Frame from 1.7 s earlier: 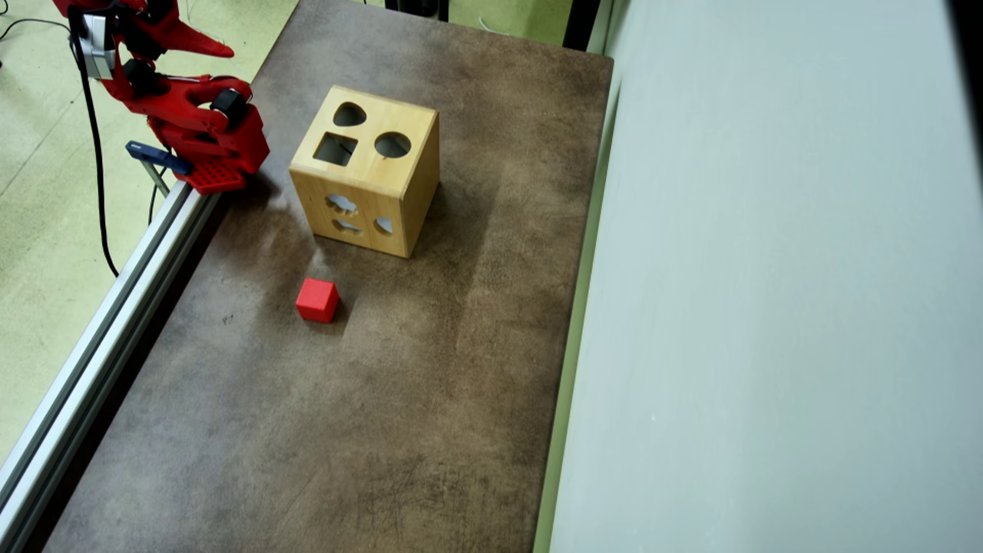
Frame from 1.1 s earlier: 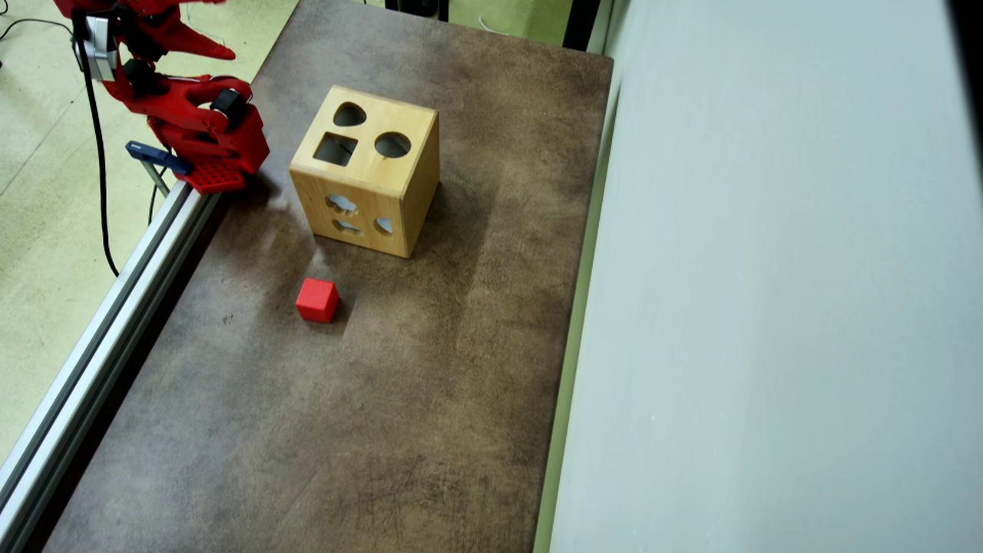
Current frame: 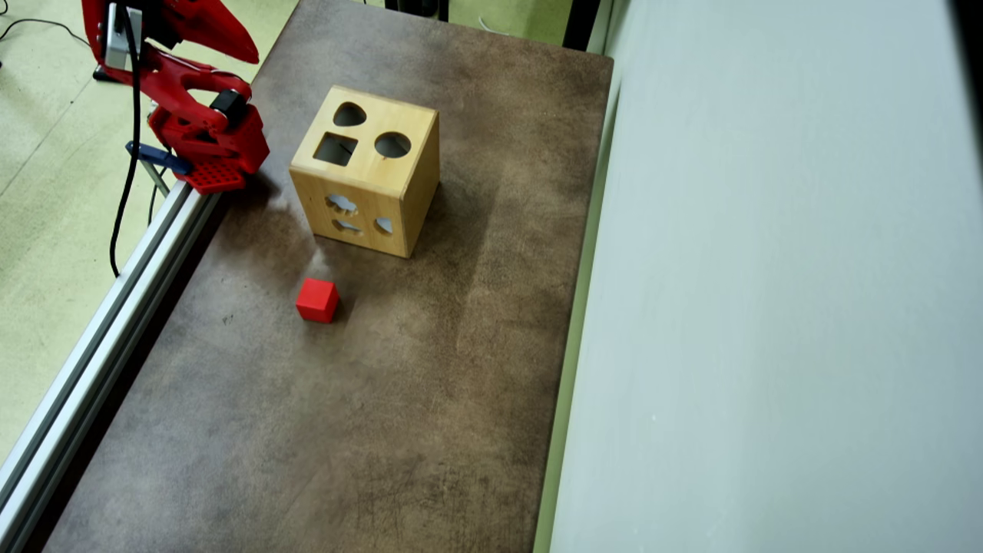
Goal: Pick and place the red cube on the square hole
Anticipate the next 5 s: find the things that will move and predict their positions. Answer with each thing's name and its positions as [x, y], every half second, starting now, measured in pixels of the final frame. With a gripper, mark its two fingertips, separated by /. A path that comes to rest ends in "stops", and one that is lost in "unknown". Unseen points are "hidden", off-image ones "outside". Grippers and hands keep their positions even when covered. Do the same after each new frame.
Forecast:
gripper: [272, 63]/[272, 63] [271, 119]/[271, 119] [255, 198]/[255, 198] [268, 226]/[268, 226] [288, 269]/[288, 269] [293, 278]/[293, 278] [294, 279]/[282, 277] [293, 279]/[240, 268] stops

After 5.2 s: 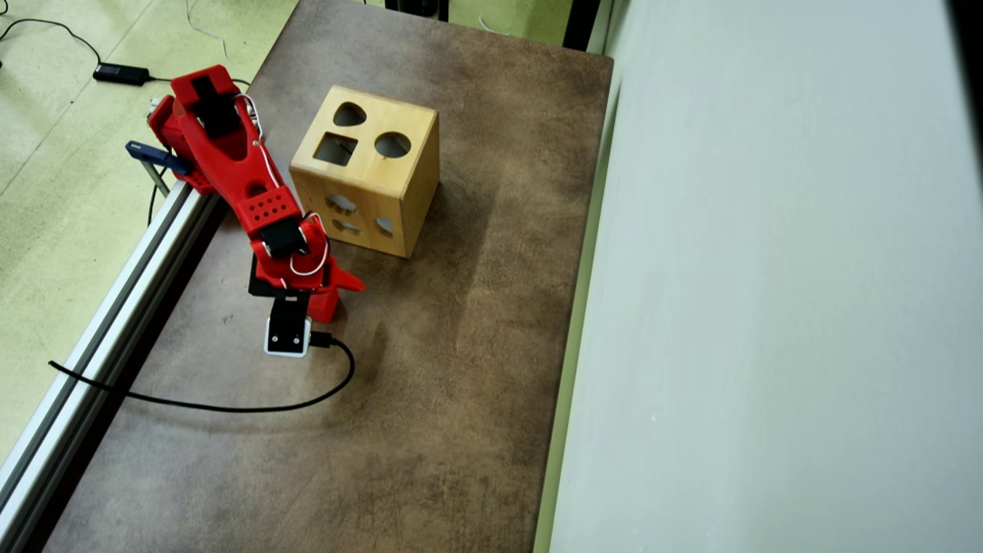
red cube: [318, 300] [318, 300] [318, 300] [318, 300] [318, 300] [318, 300] [318, 300] [312, 301] [306, 295] [301, 290] [290, 247]
gripper: [306, 290]/[255, 281] [308, 289]/[258, 280] [308, 289]/[258, 280] [308, 289]/[261, 281] [308, 291]/[279, 286] [305, 303]/[276, 297] [305, 303]/[276, 297] [305, 303]/[284, 298] [304, 303]/[284, 298] [295, 300]/[278, 291] [272, 249]/[260, 245]

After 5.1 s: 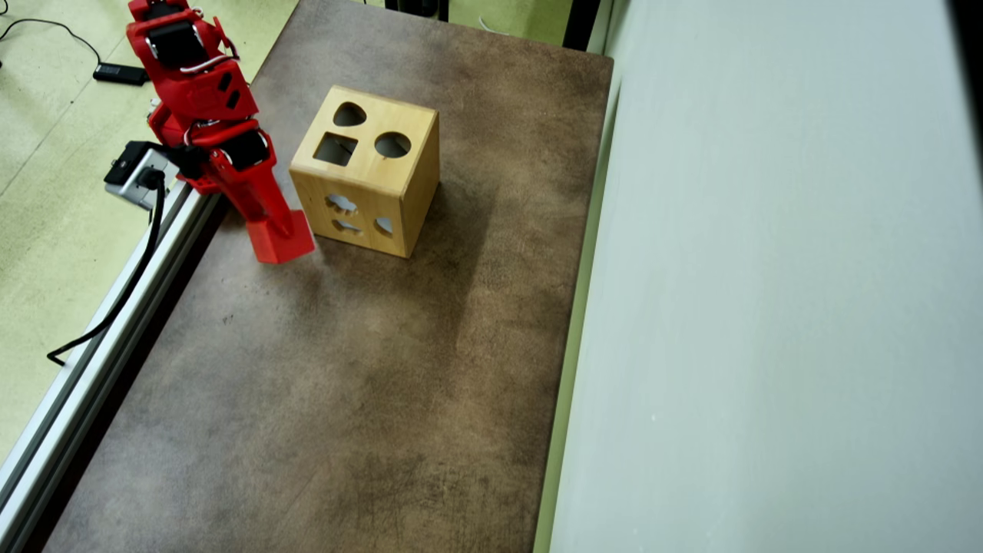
red cube: [287, 237] [300, 183] [313, 130] [326, 77] [342, 75] [344, 104] [338, 115] [332, 126] [331, 133] [333, 138] [334, 145]
gripper: [272, 243]/[260, 238] [297, 170]/[283, 169] [295, 124]/[281, 130] [319, 89]/[304, 94] [336, 86]/[320, 89] [337, 110]/[318, 108] [335, 115]/[316, 112] [325, 131]/[307, 126] [324, 135]/[306, 129] [326, 141]/[307, 134] [321, 146]/[303, 137]

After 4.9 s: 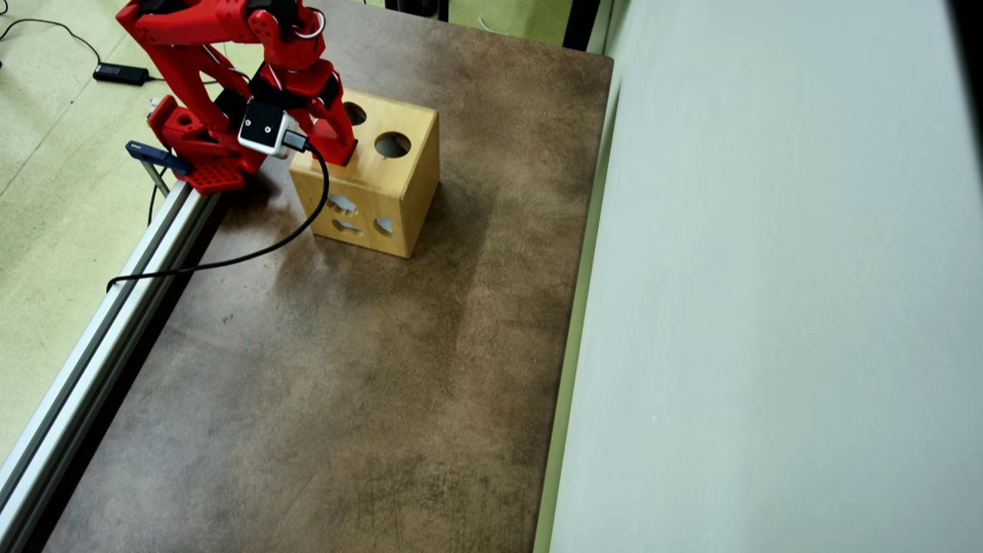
gripper: [323, 145]/[305, 137] [321, 146]/[302, 137] [321, 146]/[302, 137] [321, 146]/[302, 137] [321, 146]/[302, 137] [321, 142]/[303, 135] [315, 125]/[240, 98] [311, 114]/[231, 92] [277, 74]/[226, 90] [224, 34]/[222, 89] [208, 25]/[221, 89]

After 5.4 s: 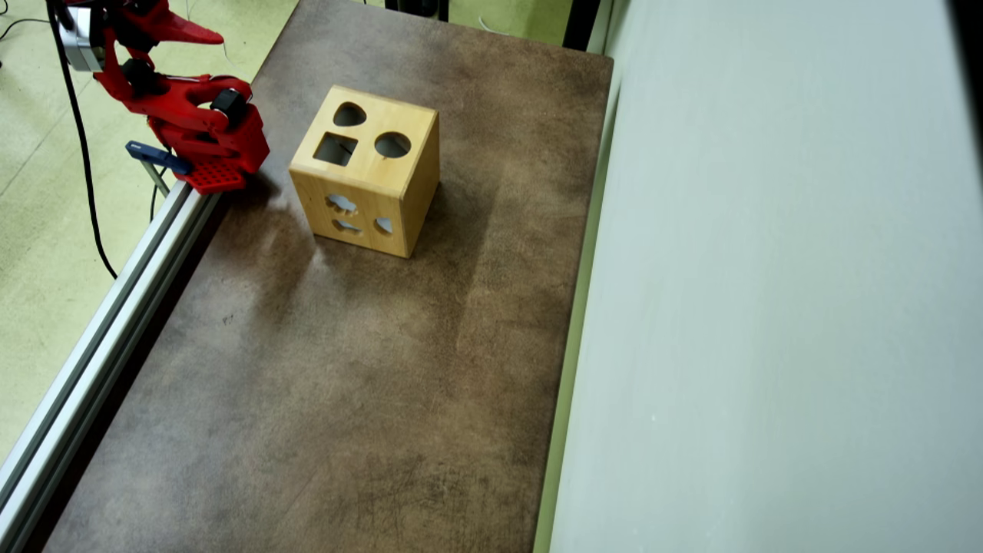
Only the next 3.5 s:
gripper: [208, 25]/[221, 90] [208, 25]/[221, 90] [208, 25]/[221, 90] [208, 25]/[221, 90] [208, 25]/[221, 90] [208, 25]/[221, 90] [212, 29]/[222, 92] [230, 42]/[235, 83]

